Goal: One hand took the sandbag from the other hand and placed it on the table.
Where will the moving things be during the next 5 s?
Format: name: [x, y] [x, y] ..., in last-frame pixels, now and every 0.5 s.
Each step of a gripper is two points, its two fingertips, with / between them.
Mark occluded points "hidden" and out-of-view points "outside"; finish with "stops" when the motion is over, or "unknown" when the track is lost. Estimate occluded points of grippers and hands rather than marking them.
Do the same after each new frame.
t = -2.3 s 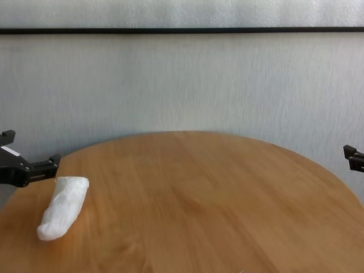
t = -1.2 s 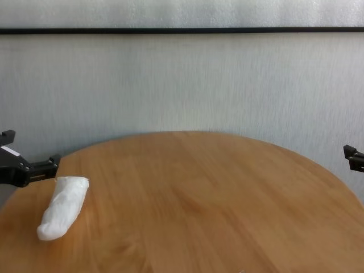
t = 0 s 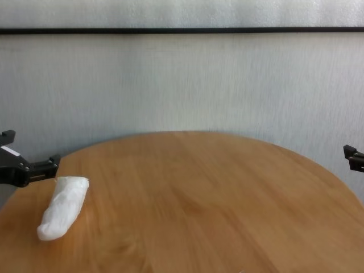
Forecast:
robot's left gripper: [19, 128]/[61, 150] [19, 128]/[61, 150] [22, 134]/[63, 154] [26, 145]/[70, 156] [29, 157]/[73, 163] [37, 172]/[81, 182] [45, 190]/[87, 201] [43, 201]/[86, 210] [43, 203]/[86, 211] [46, 205]/[88, 214] [48, 209]/[90, 217]

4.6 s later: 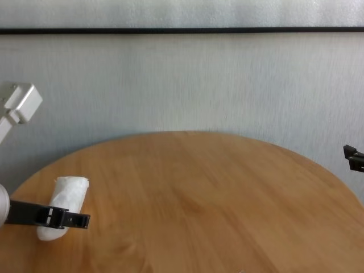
robot's left gripper: [47, 206]/[88, 214] [48, 209]/[90, 217] [48, 207]/[90, 216] [48, 204]/[90, 213] [49, 204]/[89, 213] [54, 205]/[84, 212] [58, 206]/[79, 211] stops

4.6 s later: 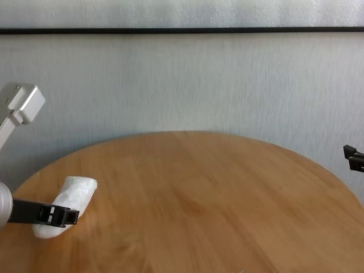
white sandbag: [67, 207] [55, 207] [44, 208] [53, 184] [118, 142] [159, 114] [198, 91] [228, 83] [252, 77] [248, 78] [247, 78]
robot's left gripper: [59, 207]/[78, 210] [58, 207]/[76, 211] [41, 204]/[60, 208] [50, 179]/[69, 183] [105, 143]/[121, 148] [149, 116]/[165, 121] [186, 86]/[202, 90] [217, 71]/[234, 76] [234, 71]/[251, 76] stops

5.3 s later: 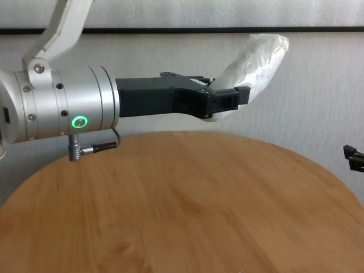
robot's right gripper: [346, 151]/outside [346, 151]/outside [347, 143]/outside [352, 113]/outside [356, 85]/outside [354, 72]/outside [349, 48]/outside [334, 35]/[347, 76] [312, 32]/[326, 76] [297, 24]/[312, 69] [279, 35]/[298, 77]

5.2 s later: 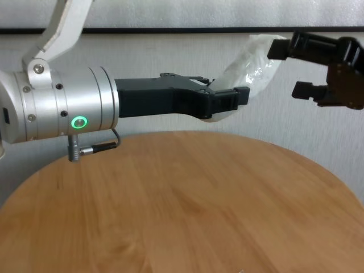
robot's right gripper: [272, 43]/[293, 82] [260, 47]/[285, 84] [252, 45]/[278, 82] [250, 41]/[276, 79] [247, 39]/[273, 78] [244, 41]/[270, 79] [239, 43]/[267, 80] [237, 43]/[264, 79] [236, 41]/[263, 77] [237, 43]/[261, 75] [241, 48]/[258, 71]

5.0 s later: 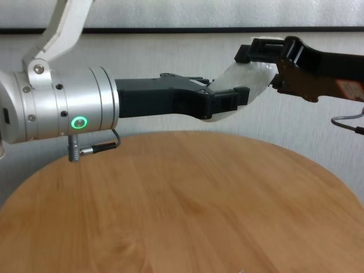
white sandbag: [247, 80] [247, 80] [247, 80] [247, 80] [247, 80] [247, 80] [247, 80] [246, 80] [244, 83] [242, 85] [241, 85]
robot's left gripper: [231, 72]/[249, 78] [231, 72]/[249, 78] [231, 72]/[249, 78] [231, 72]/[249, 78] [231, 72]/[249, 78] [231, 72]/[249, 78] [231, 72]/[249, 78] [231, 72]/[248, 78] [230, 72]/[249, 78] [228, 71]/[254, 79] [222, 69]/[260, 82]
robot's right gripper: [241, 48]/[258, 71] [242, 50]/[257, 70] [242, 50]/[257, 70] [242, 50]/[257, 70] [242, 50]/[257, 70] [242, 50]/[257, 70] [242, 50]/[257, 71] [237, 53]/[252, 73] [232, 56]/[248, 76] [235, 58]/[251, 78] [238, 58]/[253, 78]

